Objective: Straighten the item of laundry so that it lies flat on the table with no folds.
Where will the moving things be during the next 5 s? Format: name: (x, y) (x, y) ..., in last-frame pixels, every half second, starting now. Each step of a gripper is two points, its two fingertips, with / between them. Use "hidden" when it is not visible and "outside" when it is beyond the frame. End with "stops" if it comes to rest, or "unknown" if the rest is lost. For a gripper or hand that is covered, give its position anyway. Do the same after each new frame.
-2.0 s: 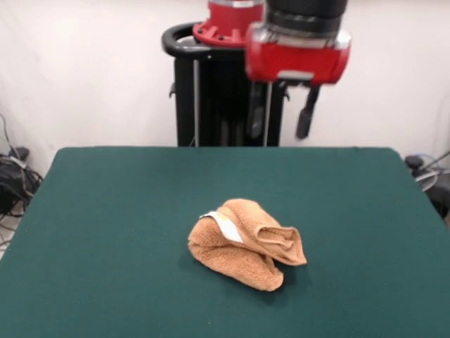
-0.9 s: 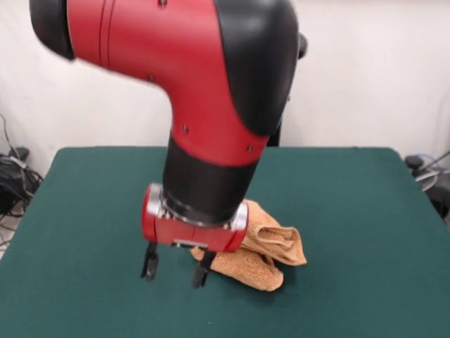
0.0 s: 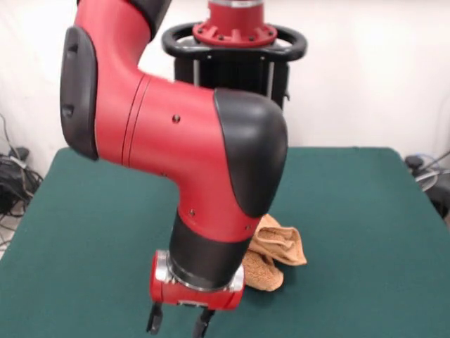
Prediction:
gripper: (192, 336)/(162, 334) outside outside (174, 335)/(142, 331) (164, 264)/(129, 258) (136, 227)/(101, 220) (97, 227)/(64, 219) (85, 226)/(53, 218) (79, 242)/(48, 235) (73, 264)/(43, 257) (94, 277)/(67, 272)

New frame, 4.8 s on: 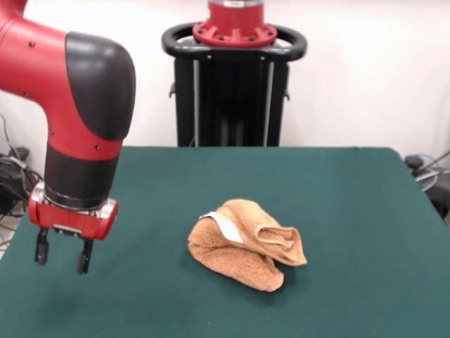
gripper: (79, 270)/(50, 265) (107, 282)/(81, 278) (108, 287)/(82, 283) (108, 287)/(81, 283) (107, 287)/(81, 283) (107, 287)/(81, 283) (107, 287)/(81, 283) (107, 287)/(81, 283) (108, 287)/(81, 284) (110, 287)/(83, 283) (154, 296)/(127, 293)

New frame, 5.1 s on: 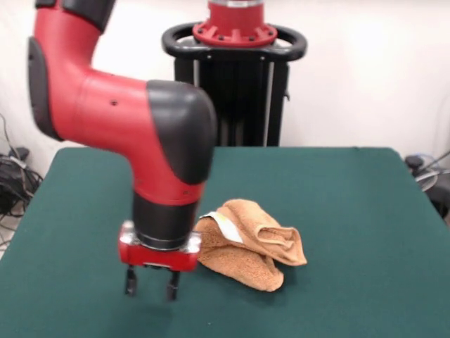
orange towel: (247, 244) (247, 244) (247, 244) (249, 239) (269, 226) stops
gripper: (161, 297)/(134, 294) (222, 305)/(194, 303) (253, 310)/(225, 309) (221, 284)/(196, 282) (215, 217)/(192, 213) (228, 214)/(203, 209) (234, 234)/(208, 228) (237, 269)/(208, 262) (264, 237)/(237, 232) (282, 203)/(257, 198) (266, 228)/(241, 223)

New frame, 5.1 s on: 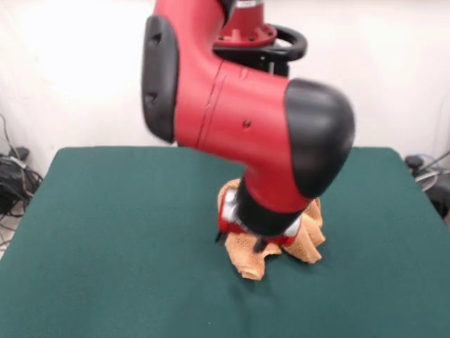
gripper: (255, 245)/(230, 240) (252, 258)/(228, 253) (258, 251)/(234, 246) (254, 249)/(239, 246) (246, 251)/(246, 251) (246, 252)/(246, 252) (259, 255)/(233, 251) (263, 259)/(237, 254) (276, 235)/(251, 232) (278, 228)/(253, 224) (252, 267)/(227, 262)

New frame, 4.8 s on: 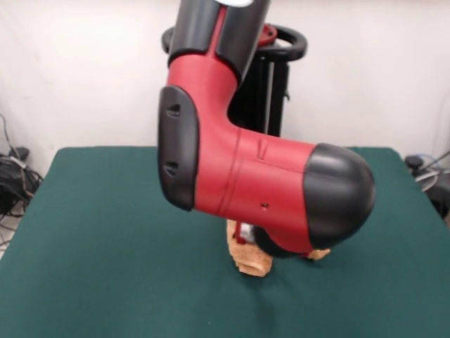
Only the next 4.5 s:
gripper: (268, 245)/(243, 241) (229, 287)/(204, 282) (211, 281)/(186, 275) (211, 281)/(186, 275) (242, 284)/(215, 279) (267, 272)/(239, 267) (267, 269)/(239, 264) (267, 243)/(240, 238) (256, 245)/(232, 240) (247, 269)/(223, 265)

